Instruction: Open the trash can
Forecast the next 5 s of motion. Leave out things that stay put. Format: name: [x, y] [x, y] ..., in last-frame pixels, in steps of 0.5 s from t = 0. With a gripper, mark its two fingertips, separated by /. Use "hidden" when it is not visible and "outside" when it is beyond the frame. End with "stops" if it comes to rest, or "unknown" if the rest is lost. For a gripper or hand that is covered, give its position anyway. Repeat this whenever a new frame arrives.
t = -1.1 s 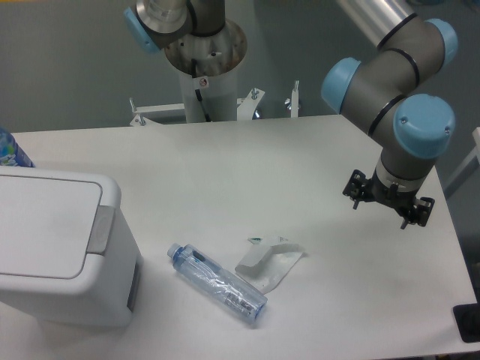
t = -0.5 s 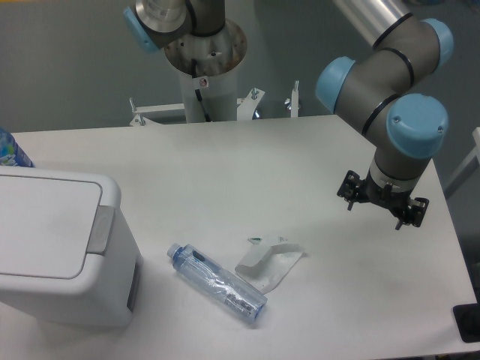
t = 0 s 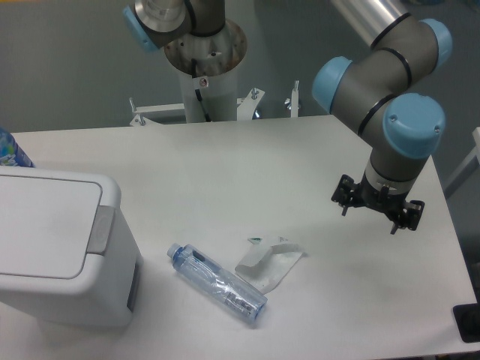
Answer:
gripper: [395, 227]/[350, 210] [377, 235]/[328, 225] [343, 249]/[291, 246] [290, 254]/[235, 249] [257, 261]/[202, 252] [190, 248]/[135, 233] [167, 244]/[112, 227] [167, 245]/[112, 228] stops

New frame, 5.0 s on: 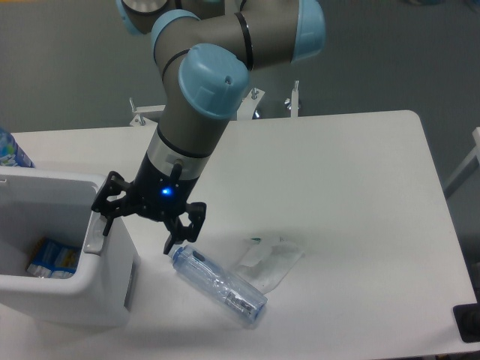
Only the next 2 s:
gripper: [165, 248]/[110, 231] [173, 247]/[117, 230] [254, 259]/[199, 247] [348, 249]/[298, 238] [397, 233]/[351, 215]

